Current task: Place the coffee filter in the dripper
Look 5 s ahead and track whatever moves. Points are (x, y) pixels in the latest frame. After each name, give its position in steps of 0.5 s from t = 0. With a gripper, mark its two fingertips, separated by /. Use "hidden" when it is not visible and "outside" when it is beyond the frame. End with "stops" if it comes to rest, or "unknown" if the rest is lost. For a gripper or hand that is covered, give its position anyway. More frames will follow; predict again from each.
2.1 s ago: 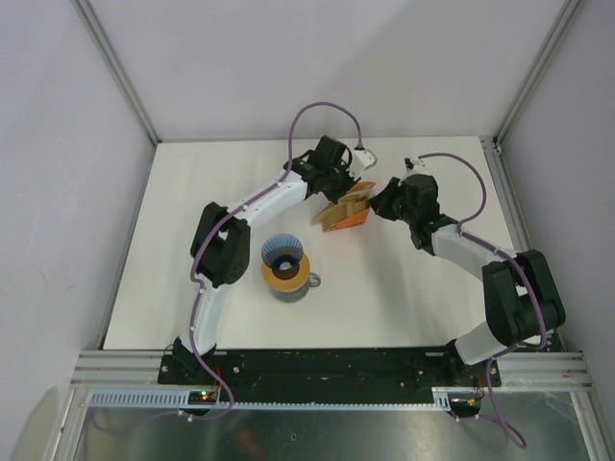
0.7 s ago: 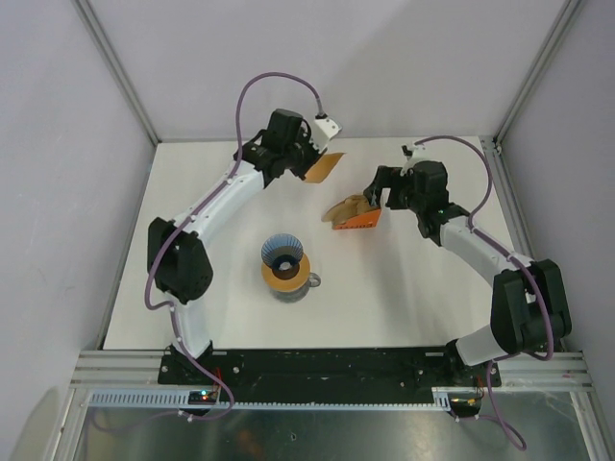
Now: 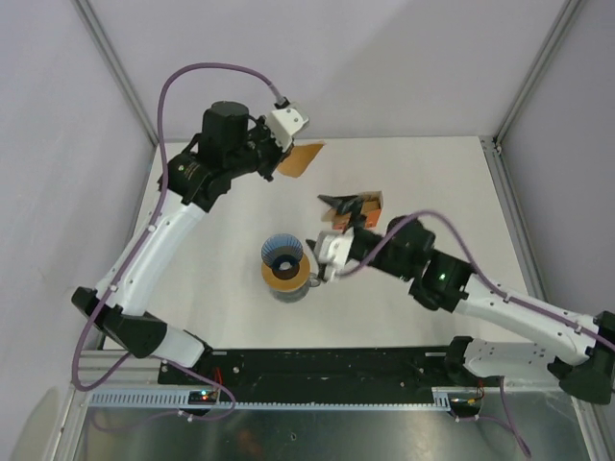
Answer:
brown paper coffee filter: (298, 159) (305, 201) (304, 210) (305, 210) (303, 211) (302, 214) (294, 217) (286, 231) (285, 235) (284, 240) (284, 242)
robot's left gripper: (291, 153)/(291, 153) (296, 193)/(296, 193) (295, 201)/(295, 201) (293, 203)/(293, 203) (286, 191)/(286, 191) (274, 161)/(288, 183) (240, 147)/(261, 166) (213, 159)/(237, 174) (216, 163)/(239, 178) (247, 190)/(263, 206) (261, 212)/(272, 227)
robot's right gripper: (306, 239)/(317, 197) (304, 241)/(291, 215) (316, 231)/(303, 211) (320, 216)/(318, 212) (316, 216)/(316, 216) (316, 217)/(316, 217) (315, 204)/(315, 204) (291, 235)/(291, 235) (293, 254)/(293, 254) (288, 259)/(288, 259) (288, 261)/(288, 261)

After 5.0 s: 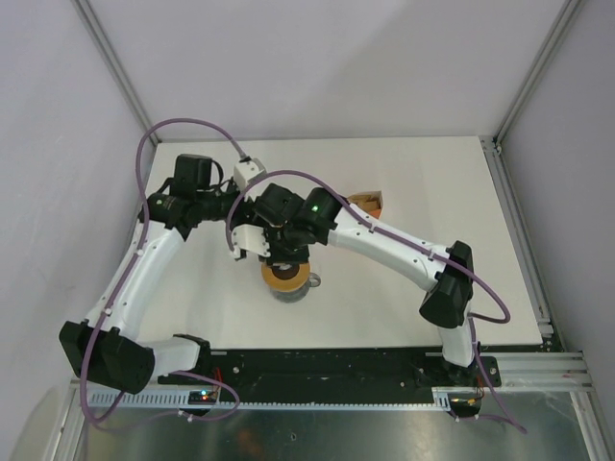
brown paper coffee filter: (284, 242) (284, 244) (284, 245) (283, 246) (284, 248) (283, 252) (284, 256) (284, 253) stops
robot's left gripper: (261, 213)/(273, 229) (263, 218)/(273, 232) (261, 217)/(272, 231) (241, 201)/(256, 215) (227, 199)/(245, 212) (225, 199)/(242, 211) (224, 198)/(242, 210) (224, 197)/(242, 209) (224, 195)/(242, 207) stops
robot's right gripper: (288, 262)/(288, 262) (287, 268)/(284, 252) (284, 266)/(281, 245) (279, 224)/(279, 224) (278, 247)/(278, 247) (282, 271)/(282, 271) (287, 271)/(287, 271) (282, 266)/(282, 266) (281, 264)/(281, 264) (279, 254)/(279, 254) (294, 220)/(306, 195)

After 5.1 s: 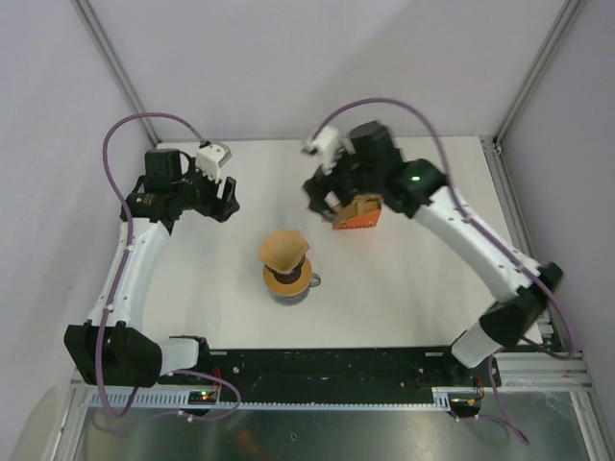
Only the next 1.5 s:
robot's left gripper: (217, 193)/(238, 206) (201, 204)/(229, 212) (193, 208)/(223, 210) (200, 224)/(229, 226)
robot's right gripper: (308, 208)/(327, 179) (407, 184)/(438, 181) (433, 204)/(466, 209) (437, 229)/(469, 235)

